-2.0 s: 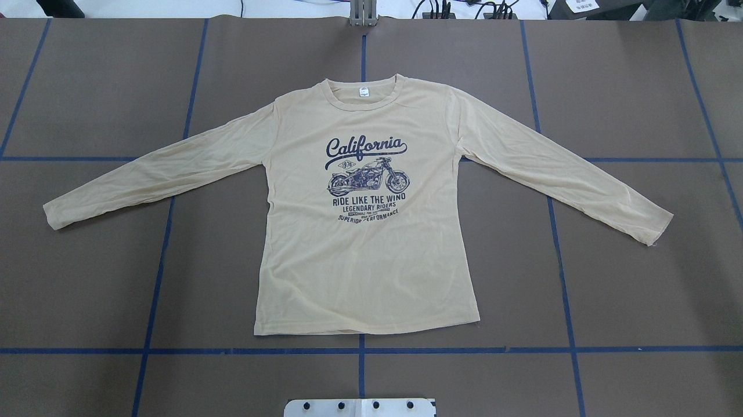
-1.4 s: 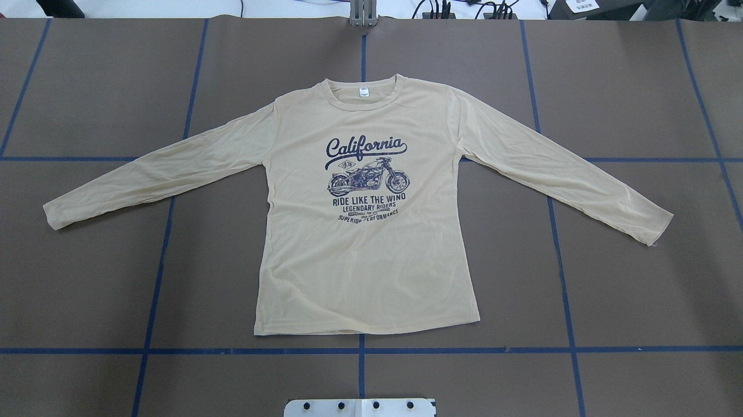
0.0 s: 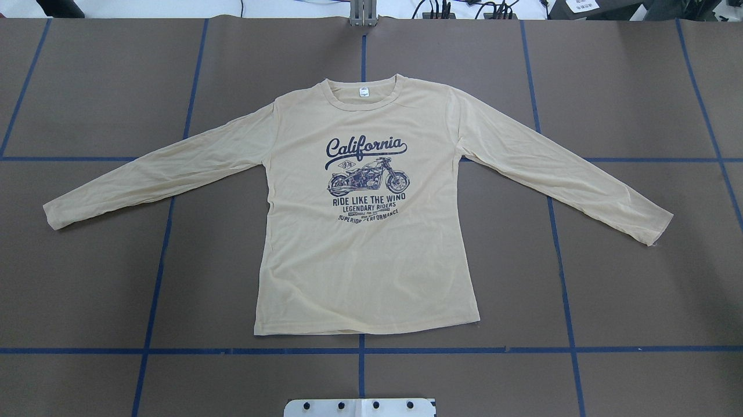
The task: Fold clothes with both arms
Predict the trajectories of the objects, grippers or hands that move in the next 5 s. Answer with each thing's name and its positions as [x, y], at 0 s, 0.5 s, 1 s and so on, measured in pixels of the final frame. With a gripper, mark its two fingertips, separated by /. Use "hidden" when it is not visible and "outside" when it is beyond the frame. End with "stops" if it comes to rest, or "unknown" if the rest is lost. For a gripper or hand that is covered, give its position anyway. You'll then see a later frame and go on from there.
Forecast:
cream long-sleeve shirt: [361, 198] [361, 198] [361, 198] [361, 198] [361, 198] [361, 198] [361, 198] [361, 198] [358, 196] [349, 194] [341, 196]
robot's right gripper: outside [702, 172]/[742, 170] [664, 199]/[700, 196] [656, 211]/[681, 208] [655, 215]/[676, 212] [659, 215]/[671, 214] [666, 215]/[667, 215] [659, 186]/[659, 186] [637, 116]/[637, 116] [524, 63]/[524, 63] [395, 4]/[396, 4]

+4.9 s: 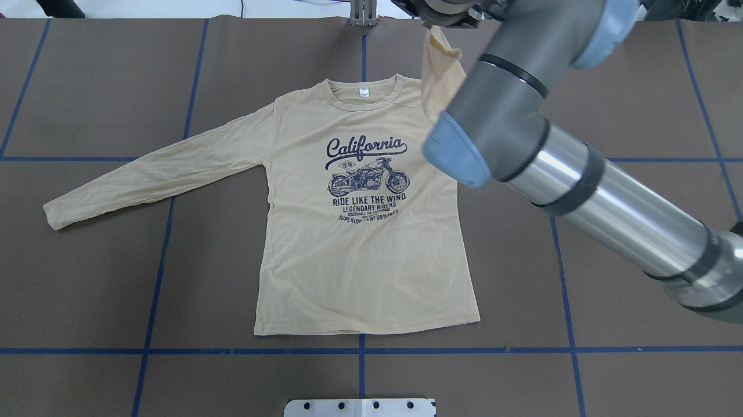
robot's left gripper: outside outside outside outside outside outside outside [3, 163]/[42, 182] [25, 191]/[62, 207] [45, 209]/[77, 223] [53, 216]/[78, 226]
robot's right gripper: [426, 21]/[426, 21] outside [245, 14]/[247, 15] outside/[231, 13] [250, 6]/[304, 22] [374, 34]/[430, 41] [543, 74]/[600, 68] [673, 118]/[725, 108] [706, 132]/outside stops

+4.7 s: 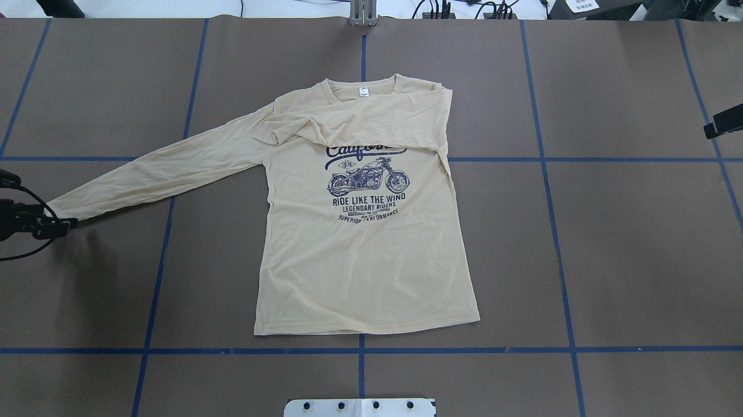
cream long-sleeve shirt: [338, 202] [338, 202] [338, 202] [338, 202] [345, 200] [352, 200] [359, 203] stops
robot's left gripper: [50, 213]/[78, 225] [55, 217]/[76, 226] [68, 221]/[68, 221] [75, 207]/[75, 207] [140, 132]/[141, 133] [237, 78]/[238, 78] [351, 71]/[352, 71] [419, 94]/[420, 94] [427, 97]/[457, 97] [399, 106]/[446, 108] [327, 150]/[372, 155]
robot's right gripper: [708, 132]/outside [708, 132]/outside [708, 131]/outside [706, 130]/outside [707, 132]/outside [739, 141]/outside outside outside outside outside [701, 168]/outside

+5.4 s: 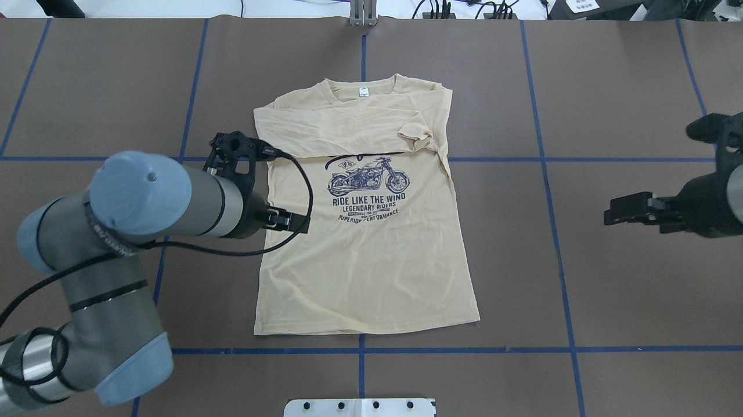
robot's left gripper: [261, 214]/[306, 224] [234, 284]/[276, 290] [238, 317]/[271, 318] [243, 322]/[267, 323] [254, 325]/[272, 326] [259, 326]/[269, 326] [264, 326]/[265, 326] stops
robot's right gripper: [608, 217]/[660, 225] [542, 275]/[593, 284] [530, 284]/[581, 293] [529, 285]/[580, 293] [529, 285]/[580, 293] [529, 286]/[580, 294] [503, 284]/[552, 291] [459, 298]/[504, 302] [454, 309]/[484, 310] [463, 308]/[481, 309] [465, 307]/[483, 308]

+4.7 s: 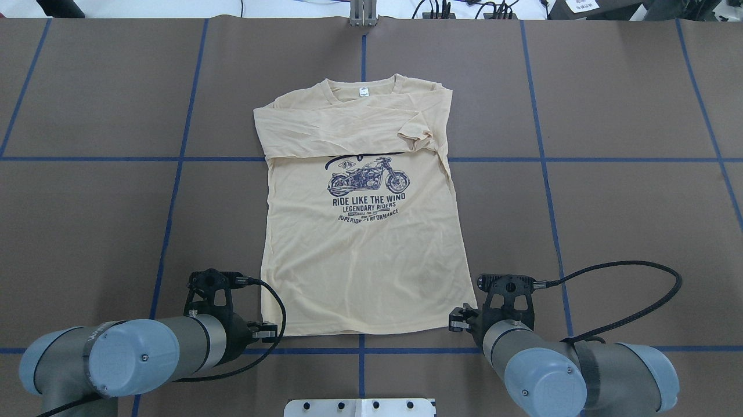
cream long-sleeve shirt: [360, 206] [360, 206] [360, 226] [360, 249] [359, 257] [355, 240] [353, 216] [351, 196] stops
robot's left gripper: [267, 327]/[268, 327] [267, 327]/[268, 327] [268, 326]/[268, 326] [262, 340]/[263, 340] [233, 378]/[234, 378] [254, 294]/[255, 294] [232, 178]/[233, 178] [245, 139]/[246, 139] [247, 133]/[247, 133] [245, 134]/[247, 135] [232, 139]/[269, 146]
robot's right gripper: [465, 308]/[483, 309] [465, 306]/[481, 307] [471, 305]/[471, 305] [484, 311]/[485, 311] [506, 340]/[507, 340] [463, 261]/[464, 261] [471, 160]/[472, 160] [443, 117]/[444, 117] [432, 105]/[432, 105] [434, 108]/[437, 109] [426, 100]/[462, 109]

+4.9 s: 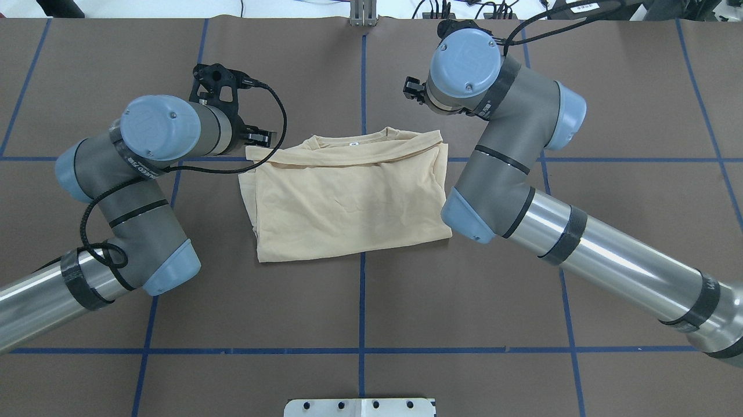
cream long-sleeve shirt: [348, 195] [348, 195] [348, 195] [348, 195] [348, 195] [346, 193] [330, 182] [288, 147] [285, 143] stops
robot's left gripper: [238, 132]/[267, 138] [232, 196]/[273, 202] [248, 239]/[285, 244] [252, 244]/[282, 248] [260, 246]/[277, 248] [264, 243]/[264, 243] [222, 168]/[222, 168] [227, 59]/[228, 59] [216, 37]/[238, 49] [194, 46]/[231, 67] [191, 48]/[228, 68]
robot's right gripper: [425, 101]/[452, 109] [446, 108]/[491, 117] [449, 110]/[495, 118] [449, 111]/[495, 119] [450, 111]/[495, 119] [450, 112]/[495, 120] [449, 114]/[494, 122] [446, 117]/[491, 125] [433, 113]/[477, 123] [360, 116]/[399, 133] [341, 140]/[357, 147]

